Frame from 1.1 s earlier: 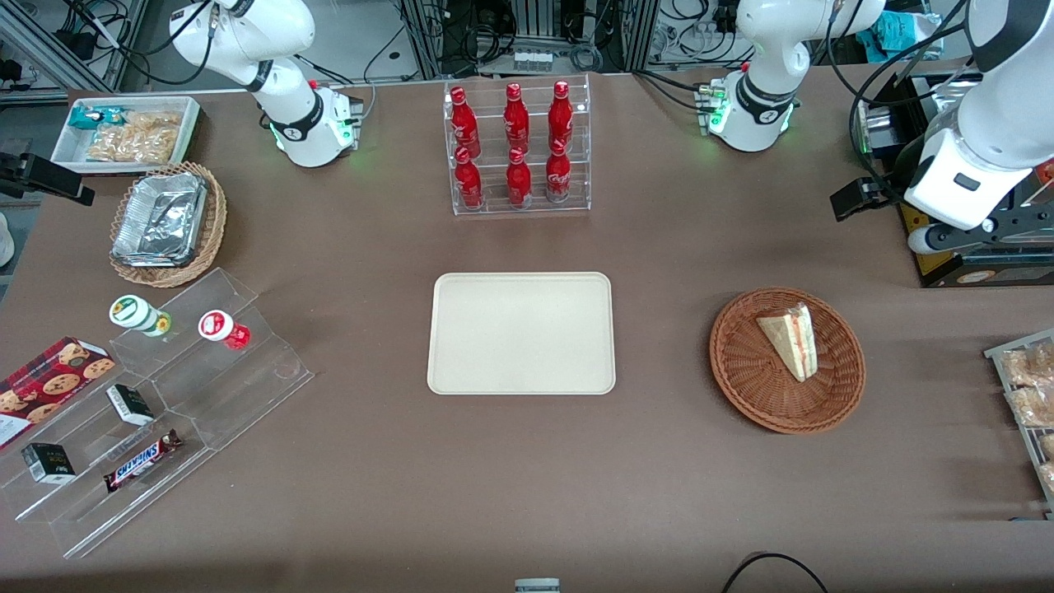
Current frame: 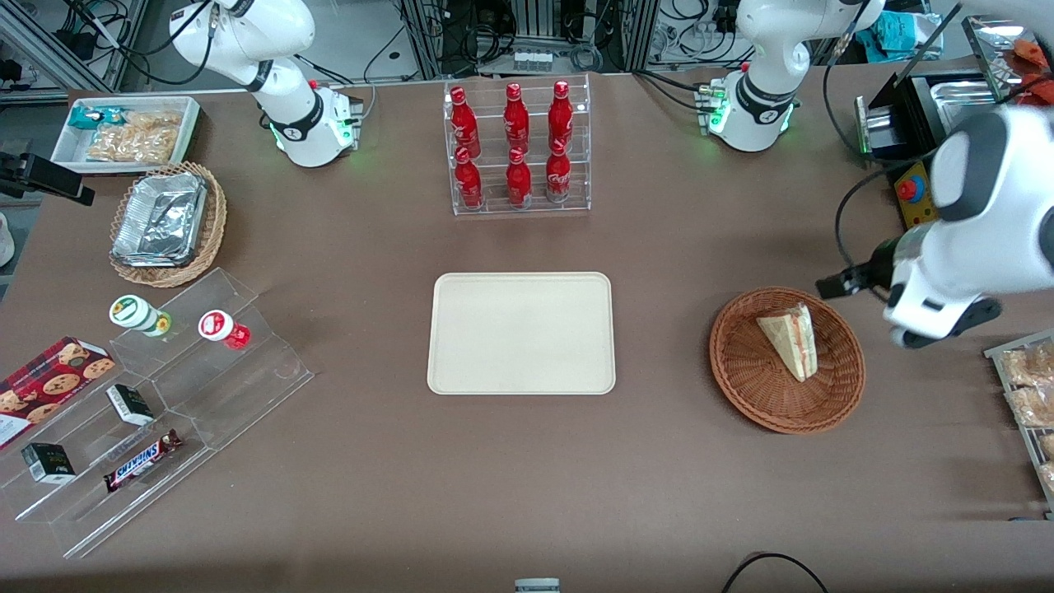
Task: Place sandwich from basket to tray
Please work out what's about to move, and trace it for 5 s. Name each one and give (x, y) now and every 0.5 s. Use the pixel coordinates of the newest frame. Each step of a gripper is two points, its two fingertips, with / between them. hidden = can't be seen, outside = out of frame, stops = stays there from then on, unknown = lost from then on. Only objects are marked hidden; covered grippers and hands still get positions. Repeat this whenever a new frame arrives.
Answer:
wrapped triangular sandwich: (792, 341) (792, 341) (792, 341) (792, 341) (792, 341) (760, 342) (685, 340) (596, 334) (535, 327) (525, 316) (524, 315)
gripper: (823, 285)/(875, 263) (782, 310)/(825, 289) (777, 322)/(818, 301) (771, 327)/(810, 306) (772, 324)/(802, 307) (773, 325)/(784, 320) (672, 290)/(683, 287) (548, 296)/(558, 293) (523, 297)/(535, 294) (501, 299)/(539, 288) (543, 301)/(590, 282)

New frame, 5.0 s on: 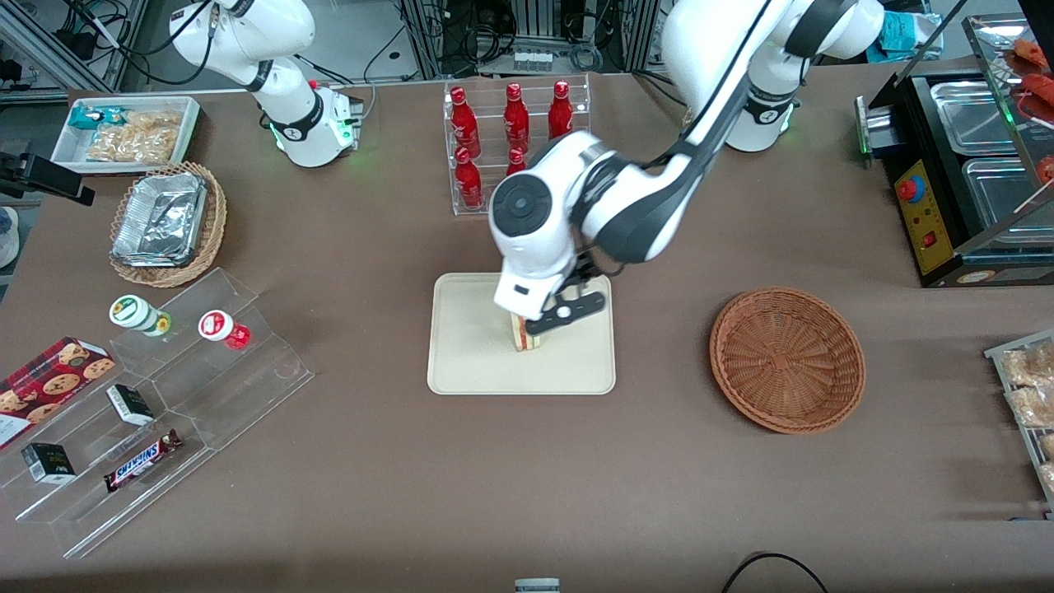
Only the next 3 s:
gripper: (535, 303)/(581, 285) (718, 258)/(777, 239) (873, 222)/(937, 202) (878, 214)/(945, 195) (867, 216)/(930, 200) (877, 221)/(942, 204) (867, 216)/(932, 202)

